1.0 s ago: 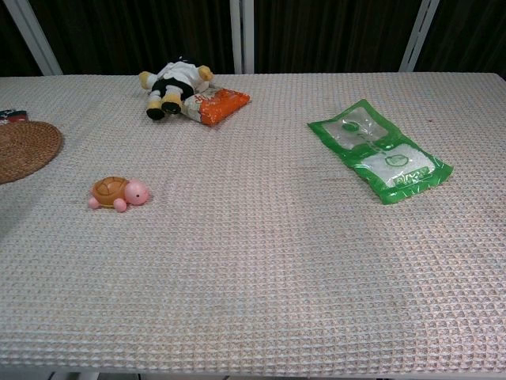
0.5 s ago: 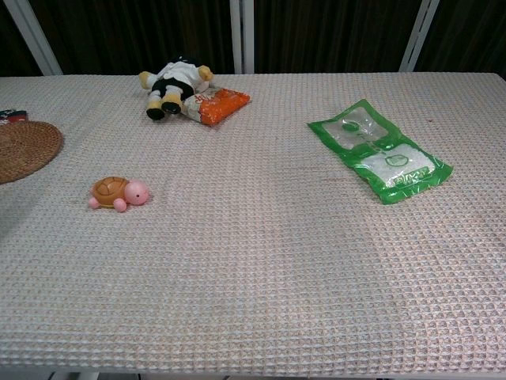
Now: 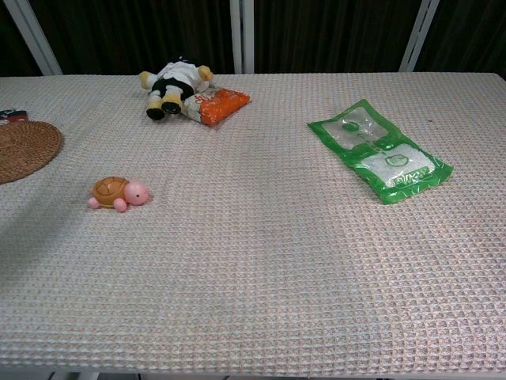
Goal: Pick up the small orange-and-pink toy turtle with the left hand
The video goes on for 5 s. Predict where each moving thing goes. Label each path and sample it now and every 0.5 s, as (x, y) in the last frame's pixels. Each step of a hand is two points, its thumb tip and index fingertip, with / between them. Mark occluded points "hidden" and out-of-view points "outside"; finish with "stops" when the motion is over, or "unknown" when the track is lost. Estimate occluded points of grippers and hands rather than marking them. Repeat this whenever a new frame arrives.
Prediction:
orange-and-pink toy turtle: (119, 194) (119, 194) (119, 194) (117, 193) (111, 190) (115, 190) (112, 192) (109, 191) (123, 188) (130, 187) (118, 193)
left robot hand: outside (61, 211)/(104, 151) (102, 208)/(135, 167) (108, 203)/(130, 176) (112, 194)/(114, 178) (111, 194)/(118, 175) (105, 199)/(112, 177) (106, 202)/(107, 180) (108, 203)/(124, 170) (111, 203)/(130, 166) (115, 205)/(113, 181)

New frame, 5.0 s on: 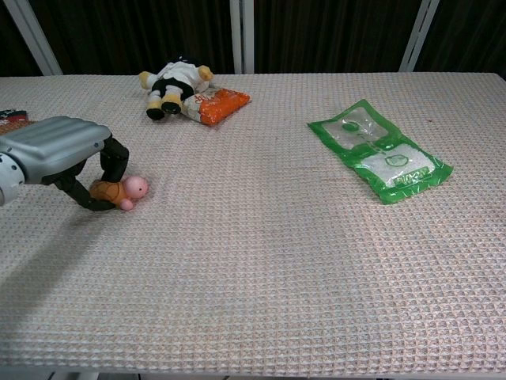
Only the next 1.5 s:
orange-and-pink toy turtle: (118, 193) (115, 187) (124, 184) (133, 181)
left robot hand: (115, 205)/(113, 181) (116, 204)/(98, 183) (99, 200)/(103, 165) (77, 199)/(108, 142)

